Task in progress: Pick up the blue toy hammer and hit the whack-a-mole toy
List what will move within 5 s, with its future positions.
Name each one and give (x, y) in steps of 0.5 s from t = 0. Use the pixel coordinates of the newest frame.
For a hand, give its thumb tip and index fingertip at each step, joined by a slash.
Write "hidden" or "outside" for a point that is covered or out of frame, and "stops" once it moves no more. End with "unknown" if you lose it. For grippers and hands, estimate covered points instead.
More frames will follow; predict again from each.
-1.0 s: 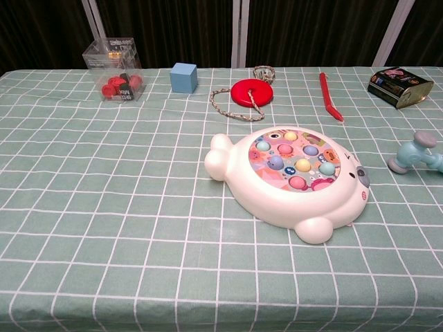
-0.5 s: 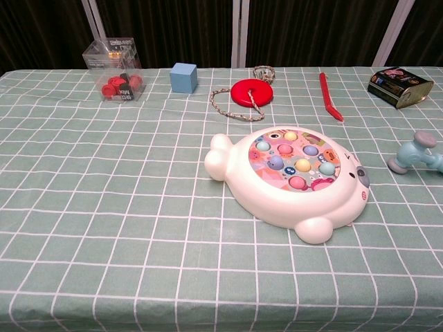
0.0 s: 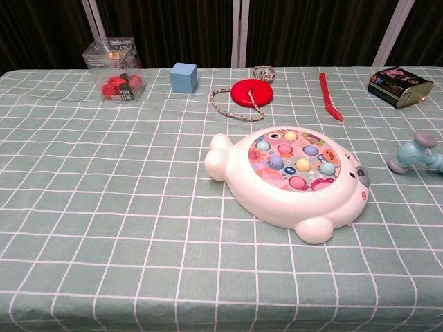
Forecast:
blue toy hammer: (418, 154) (418, 154) (418, 154) (418, 155) (416, 153) (413, 146) (422, 88) (339, 120) (325, 129) (331, 117) (298, 135)
five-fingered robot hand: outside (435, 169)/(428, 150) (428, 168)/(428, 150) (426, 166)/(427, 150) (422, 164)/(424, 149) (419, 158)/(420, 142) (433, 100)/(431, 82) (347, 127)/(325, 104) (333, 136)/(310, 113) (336, 126)/(316, 101) (306, 142)/(284, 118)

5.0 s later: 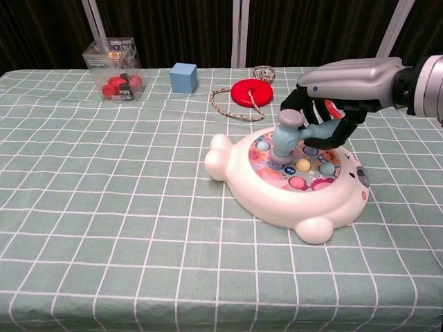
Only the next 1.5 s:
blue toy hammer: (298, 135) (331, 95) (401, 121) (418, 143)
five-fingered robot hand: (306, 142)/(284, 118) (338, 107)/(322, 84) (409, 133)/(401, 113) outside

